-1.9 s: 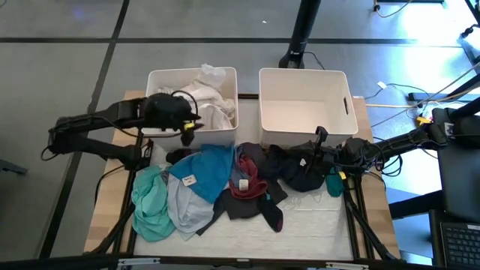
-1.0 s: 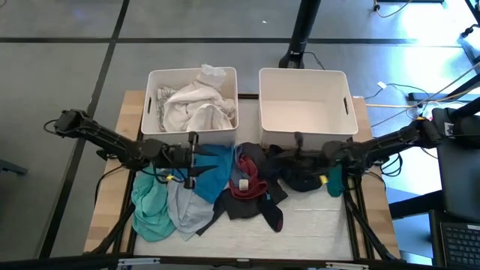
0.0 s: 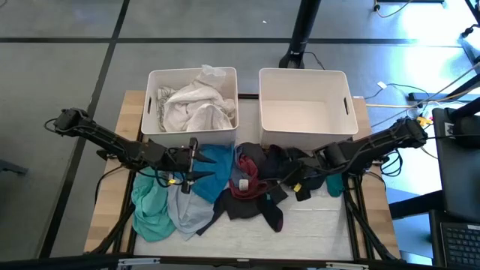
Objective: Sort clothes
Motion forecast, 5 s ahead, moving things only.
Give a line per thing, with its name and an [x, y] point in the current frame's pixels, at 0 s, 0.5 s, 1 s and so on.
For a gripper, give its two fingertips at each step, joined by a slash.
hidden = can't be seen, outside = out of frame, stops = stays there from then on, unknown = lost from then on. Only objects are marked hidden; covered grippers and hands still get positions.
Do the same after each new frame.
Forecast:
blue garment: [205, 171] [205, 171] [205, 171] [205, 171] [211, 166] [235, 154] [266, 137] [279, 124] [293, 111] [293, 119] [293, 122]
robot's right gripper: [280, 180]/[279, 178] [246, 192]/[241, 181] [226, 187]/[222, 179] [224, 184]/[222, 181] [223, 175]/[223, 175] [242, 144]/[242, 143] [289, 94]/[290, 94] [320, 63]/[320, 62] [306, 88]/[306, 87] [298, 103]/[299, 100] [302, 112]/[304, 99]

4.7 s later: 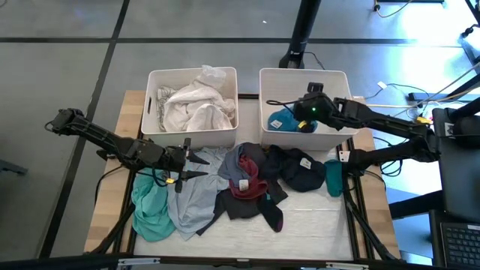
dark teal sock: [335, 178] [335, 178] [335, 178] [335, 178] [335, 178] [335, 178] [335, 178] [331, 182] hidden hidden [275, 142]
robot's right gripper: [298, 106]/[299, 99] [302, 127]/[304, 114] [312, 168]/[311, 156] [327, 185]/[328, 175] [329, 191]/[331, 181] [332, 193]/[334, 183] [334, 191]/[334, 184] [328, 194]/[328, 193] [315, 200]/[315, 199] [291, 183]/[291, 182] [285, 136]/[285, 135]

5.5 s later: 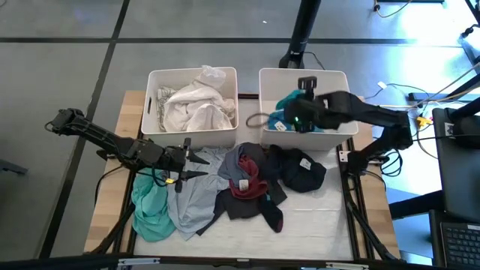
dark teal sock: [289, 100] [289, 107] hidden hidden [289, 110] stops
dark navy garment: [297, 168] [297, 168] [297, 168] [297, 168] [297, 168] [297, 168] [297, 168] [294, 169] [290, 170] [285, 171] [279, 172]
robot's right gripper: [297, 98]/[297, 97] [295, 98]/[296, 96] [293, 110]/[293, 98] [284, 136]/[282, 122] [291, 178]/[286, 164] [297, 188]/[293, 176] [297, 182]/[294, 171] [298, 180]/[297, 177] [298, 185]/[297, 184] [295, 187]/[295, 187] [283, 171]/[282, 170]

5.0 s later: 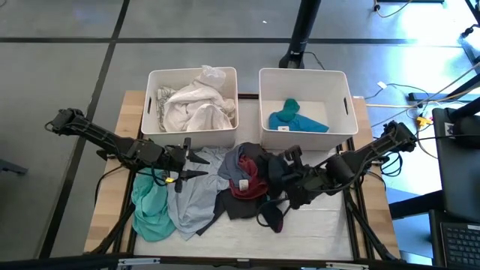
dark navy garment: [279, 172] [273, 138] [286, 100] [294, 90] [293, 100] [291, 109] [289, 116] stops
robot's right gripper: [283, 171]/[282, 170] [282, 137]/[282, 136] [304, 91]/[304, 90] [306, 84]/[306, 83] [306, 93]/[306, 92] [301, 104]/[302, 95] [290, 124]/[291, 108] [266, 159]/[262, 142] [251, 187]/[242, 176] [245, 188]/[236, 178] [242, 182]/[237, 176]

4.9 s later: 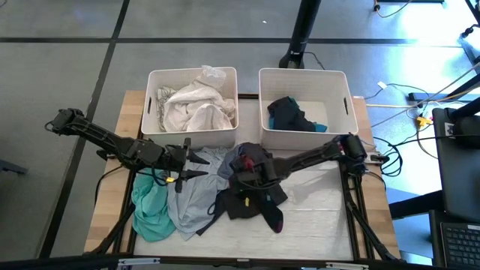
gray-blue sock: [233, 167] [233, 167] [233, 167] [235, 165] [249, 151] [278, 124] [306, 101] [299, 101] [290, 107] hidden hidden
robot's right gripper: [242, 183]/[237, 175] [241, 180]/[239, 178] [241, 183]/[241, 183] [243, 175]/[243, 175] [259, 140]/[259, 140] [300, 91]/[300, 91] [328, 60]/[328, 60] [311, 76]/[311, 76] [293, 101]/[293, 101] [288, 109]/[288, 109] [290, 117]/[289, 108]

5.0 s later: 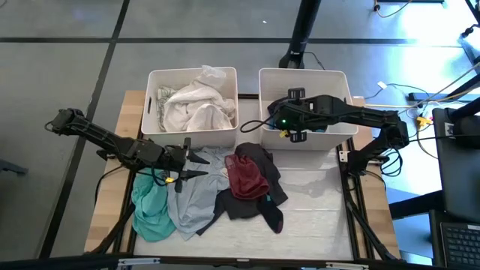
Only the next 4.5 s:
robot's right gripper: [290, 117]/[289, 108] [278, 130]/[277, 118] [260, 161]/[256, 148] [250, 178]/[244, 168] [249, 187]/[243, 177] [246, 191]/[239, 181] [246, 174]/[241, 165] [251, 166]/[246, 157] [247, 166]/[247, 166] [244, 168]/[244, 168]

